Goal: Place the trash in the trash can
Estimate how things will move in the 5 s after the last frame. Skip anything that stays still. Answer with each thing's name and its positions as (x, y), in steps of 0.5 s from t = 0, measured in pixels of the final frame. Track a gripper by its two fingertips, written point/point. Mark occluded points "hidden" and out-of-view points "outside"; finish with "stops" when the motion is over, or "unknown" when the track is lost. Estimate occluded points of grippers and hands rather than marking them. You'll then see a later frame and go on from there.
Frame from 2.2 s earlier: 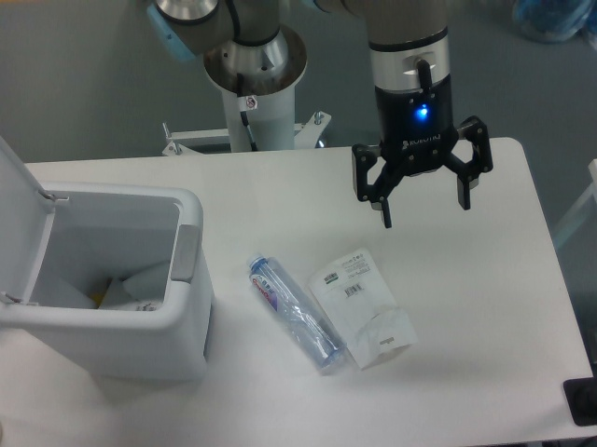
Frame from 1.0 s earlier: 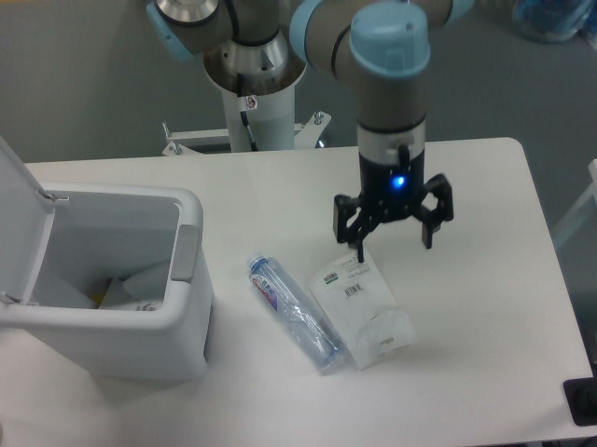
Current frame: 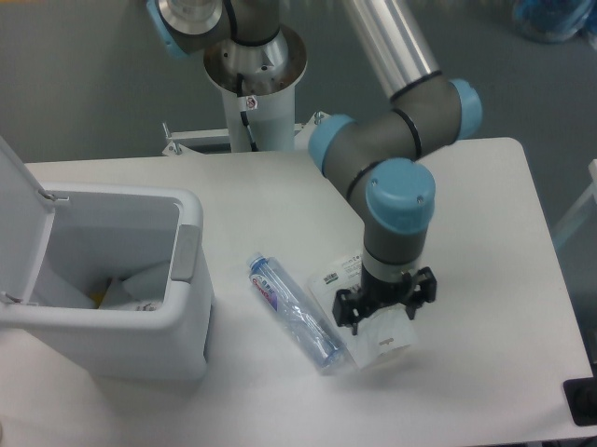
gripper: (403, 316)/(351, 330) (443, 331)/(388, 339) (458, 322)/(404, 330) (440, 301)/(389, 289) (429, 335)/(376, 324) (391, 369)/(347, 337) (404, 343)/(363, 310) (406, 354)/(365, 322) (402, 356)/(362, 324) (396, 356)/(356, 323) (394, 356)/(355, 323)

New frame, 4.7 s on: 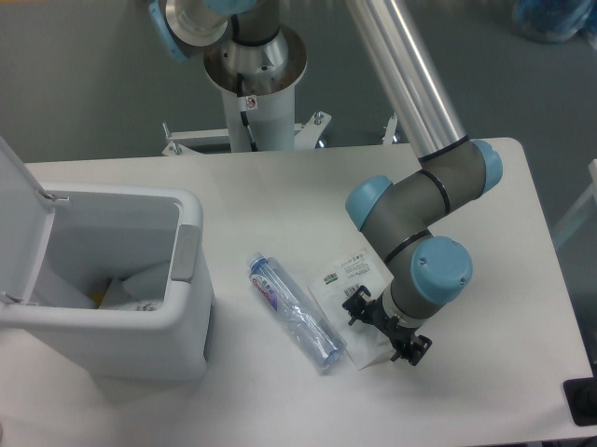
white plastic packet: (362, 307) (362, 307) (358, 305) (348, 293) (344, 289) (355, 295) (394, 316) (400, 318) (347, 281) (270, 233) (179, 211)
gripper: (394, 356)/(355, 323) (393, 356)/(354, 323) (388, 353)/(356, 326) (376, 344)/(363, 333) (365, 333)/(365, 333) (381, 325)/(381, 325) (414, 315)/(414, 315) (418, 280)/(418, 280) (384, 223)/(384, 223) (307, 154)/(307, 154) (164, 130)/(164, 130)

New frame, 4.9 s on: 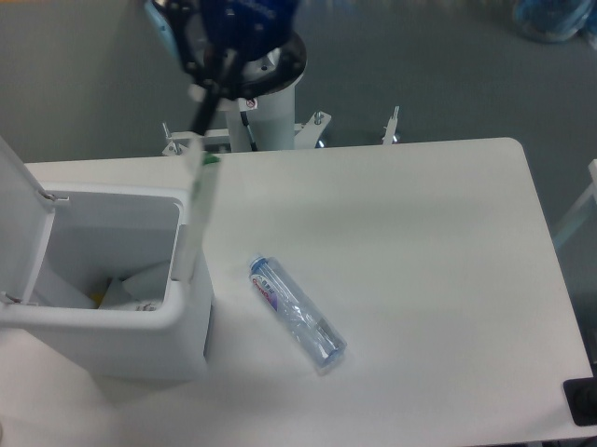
white plastic packet: (197, 210) (117, 214) (88, 223) (120, 279) (128, 294) stops
gripper: (190, 130)/(190, 130) (87, 129)/(87, 129) (77, 164)/(74, 162) (114, 176)/(43, 135) (265, 201)/(190, 181) (387, 243)/(333, 255) (395, 280)/(352, 304) (381, 315)/(338, 339) (357, 330)/(313, 352) (353, 333)/(309, 356) (350, 337)/(309, 358)

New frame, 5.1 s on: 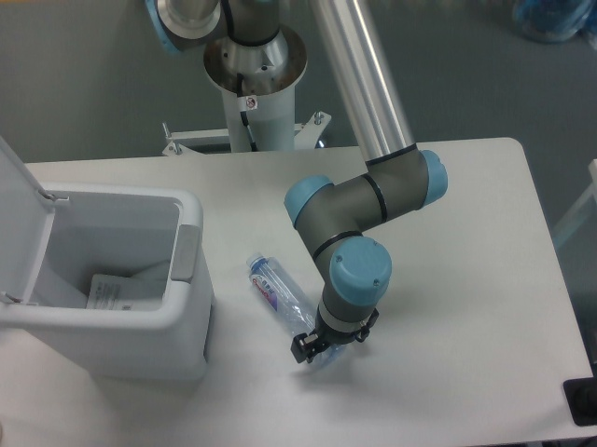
clear plastic water bottle: (298, 314) (297, 312) (297, 310) (299, 309) (338, 313) (400, 311) (351, 267) (246, 243) (124, 265) (137, 291) (119, 296)
gripper: (350, 338)/(310, 358) (345, 340)/(313, 356) (343, 341)/(314, 355) (345, 341)/(316, 355) (388, 342)/(355, 358) (488, 333)/(443, 355) (456, 265)/(395, 285) (306, 249)/(235, 259) (159, 291)/(86, 291) (130, 286)/(36, 282) (264, 265)/(174, 270)

